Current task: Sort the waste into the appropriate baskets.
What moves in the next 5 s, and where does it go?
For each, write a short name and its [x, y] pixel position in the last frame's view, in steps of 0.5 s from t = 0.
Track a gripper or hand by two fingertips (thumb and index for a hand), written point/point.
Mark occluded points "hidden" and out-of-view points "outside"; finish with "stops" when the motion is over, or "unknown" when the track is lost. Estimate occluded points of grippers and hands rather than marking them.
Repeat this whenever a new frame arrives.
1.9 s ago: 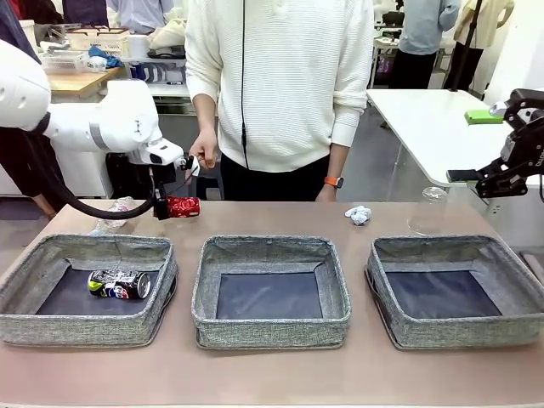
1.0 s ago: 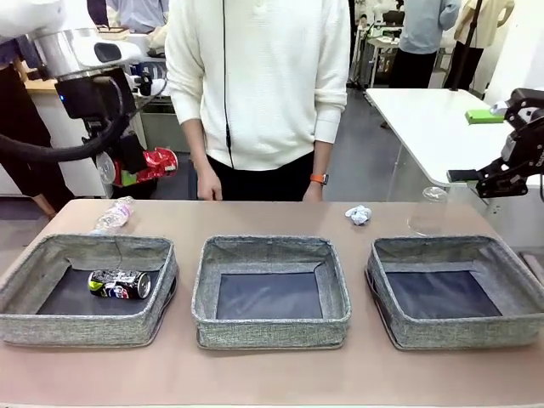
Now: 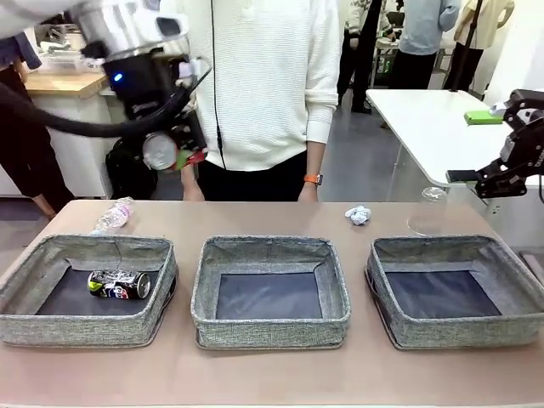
crushed red soda can: [173, 151] [219, 121] [266, 90] [284, 78] [284, 78] [284, 79] [284, 79] [284, 79] [284, 79] [284, 79] [271, 79]
hand on the left: [203, 205]/[197, 215] [218, 205]/[212, 215] [233, 205]/[227, 215] [238, 205]/[232, 215] [227, 205]/[221, 215] [227, 204]/[222, 214] [235, 196]/[234, 204] [223, 191]/[216, 199] [182, 195]/[147, 208] [171, 198]/[133, 215] [170, 201]/[133, 219]
hand on the right: [298, 204]/[303, 214] [311, 204]/[316, 215] [324, 205]/[329, 215] [330, 205]/[335, 215] [319, 205]/[324, 215] stops
robot's left gripper: [182, 175]/[175, 176] [275, 144]/[263, 145] [293, 113]/[282, 114] stops

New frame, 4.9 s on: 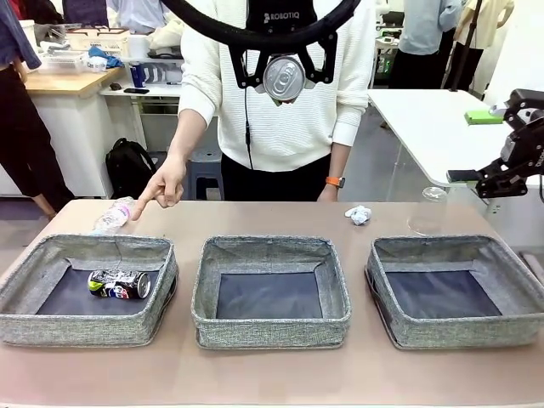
crushed red soda can: [284, 79] [220, 77] [127, 165] [57, 237] [69, 235] [83, 246] [112, 301] stops
hand on the left: [169, 201]/[133, 219] [172, 201]/[134, 218] [171, 200]/[135, 218] [172, 200]/[136, 218] [172, 200]/[136, 219] [171, 200]/[136, 218] [173, 198]/[140, 216] [194, 188]/[181, 200] [206, 195]/[204, 204] [200, 203]/[194, 213] [209, 203]/[204, 213]
hand on the right: [317, 204]/[322, 214] [319, 204]/[324, 214] [318, 204]/[323, 214] [317, 204]/[322, 214] [316, 204]/[321, 214] [314, 204]/[319, 214] [309, 204]/[315, 214] [300, 203]/[305, 213] [292, 202]/[297, 212] [292, 201]/[296, 212] [302, 201]/[307, 210]
robot's left gripper: [292, 110]/[281, 111] [234, 106]/[224, 106] [91, 192]/[81, 192] [69, 256]/[59, 258] [93, 250]/[58, 256] [103, 236]/[68, 245] [110, 218]/[58, 234] [131, 203]/[86, 231] [93, 107]/[91, 166] [5, 96]/[26, 163] [26, 91]/[44, 157]

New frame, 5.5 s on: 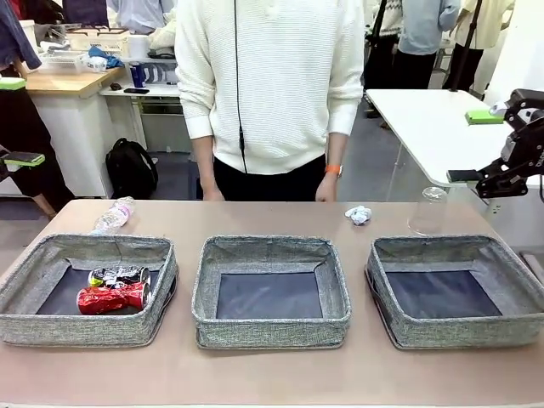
hand on the right: [317, 200]/[322, 207] [361, 175]/[368, 182] [372, 169]/[407, 180] stops
robot's right gripper: [450, 175]/[466, 119] [450, 175]/[466, 119] [450, 175]/[466, 119] [453, 191]/[457, 144] [508, 225]/[503, 222] [534, 231]/[541, 241] [479, 227]/[502, 245] [479, 196]/[494, 215] [482, 165]/[477, 180] [464, 186]/[463, 202] [445, 192]/[446, 208]

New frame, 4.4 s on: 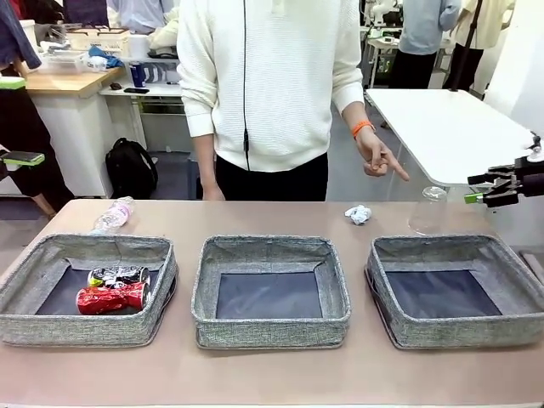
clear plastic cup: [429, 212] [429, 212] [424, 209] [422, 209] [422, 211] [422, 213] [422, 213] [435, 201] [478, 160] [502, 159] [512, 150]
hand on the left: [225, 203]/[219, 213] [225, 203]/[219, 213] [226, 203]/[220, 213] [226, 203]/[220, 213] [225, 203]/[219, 213] [224, 203]/[218, 213] [224, 203]/[218, 213] [221, 203]/[215, 213] [213, 203]/[208, 213] [205, 203]/[200, 213] [203, 203]/[198, 213]
hand on the right: [374, 169]/[409, 179] [375, 168]/[409, 179] [375, 170]/[409, 180] [375, 170]/[409, 181] [374, 171]/[408, 182] [374, 171]/[407, 182] [372, 170]/[406, 181] [362, 175]/[390, 186] [329, 200]/[335, 208] [315, 203]/[320, 212] [307, 205]/[312, 215]
robot's right gripper: [466, 183]/[464, 198] [449, 191]/[450, 207] [432, 194]/[434, 210] [418, 197]/[423, 212] [414, 200]/[420, 213] [414, 205]/[418, 213] [416, 206]/[419, 211] [422, 200]/[425, 205] [480, 146]/[481, 149] [489, 169]/[490, 171] [504, 161]/[504, 162]

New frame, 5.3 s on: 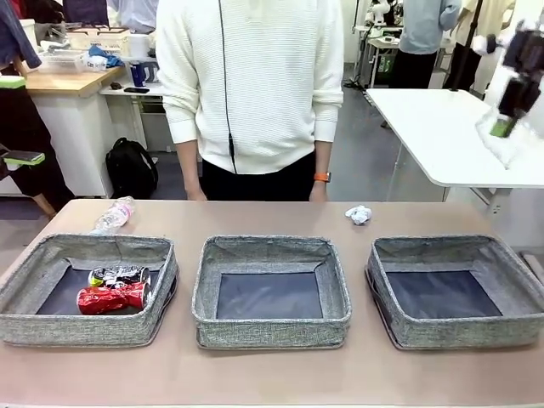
clear plastic cup: [506, 137] [505, 134] [501, 132] [452, 118] [357, 90] [337, 86] [316, 81] [298, 77] [287, 77] [276, 77] [270, 77]
hand on the left: [207, 202]/[202, 212] [220, 203]/[215, 213] [229, 203]/[223, 213] stops
hand on the right: [309, 205]/[314, 215] [319, 205]/[324, 215] [324, 205]/[329, 215] [324, 205]/[329, 215] stops
robot's right gripper: [501, 145]/[497, 144] [500, 142]/[495, 141] [499, 141]/[494, 139] [442, 117]/[432, 113] [357, 91]/[342, 87] [339, 68]/[324, 64] [341, 70]/[326, 66] [287, 75]/[269, 71] [303, 51]/[277, 49] [290, 59]/[265, 57] [271, 81]/[246, 80]

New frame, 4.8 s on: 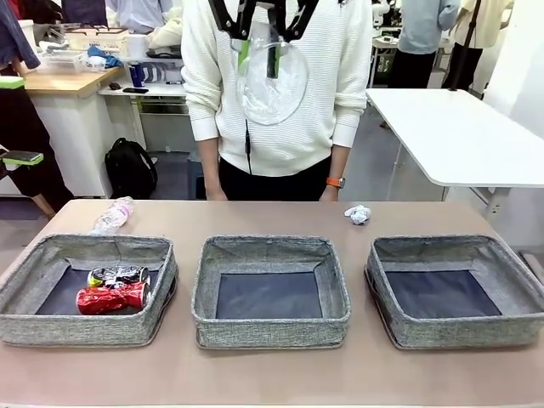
clear plastic cup: [269, 76] [270, 79] [270, 81] [270, 81] [270, 81] [270, 81] [270, 81] [287, 79] [367, 99] [461, 181] [477, 254]
hand on the right: [320, 205]/[325, 215] [321, 205]/[326, 216] [321, 206]/[326, 216] [322, 205]/[327, 215] [327, 200]/[335, 211] [347, 191]/[367, 205] [367, 181]/[400, 199] [380, 175]/[420, 194] stops
robot's right gripper: [272, 77]/[247, 74] [271, 82]/[246, 80] [271, 81]/[246, 80] [271, 81]/[246, 80] [271, 81]/[246, 80] [271, 81]/[246, 80] [271, 81]/[246, 80] [272, 82]/[247, 80] [363, 75]/[340, 70] [454, 179]/[433, 175] [482, 261]/[461, 255]

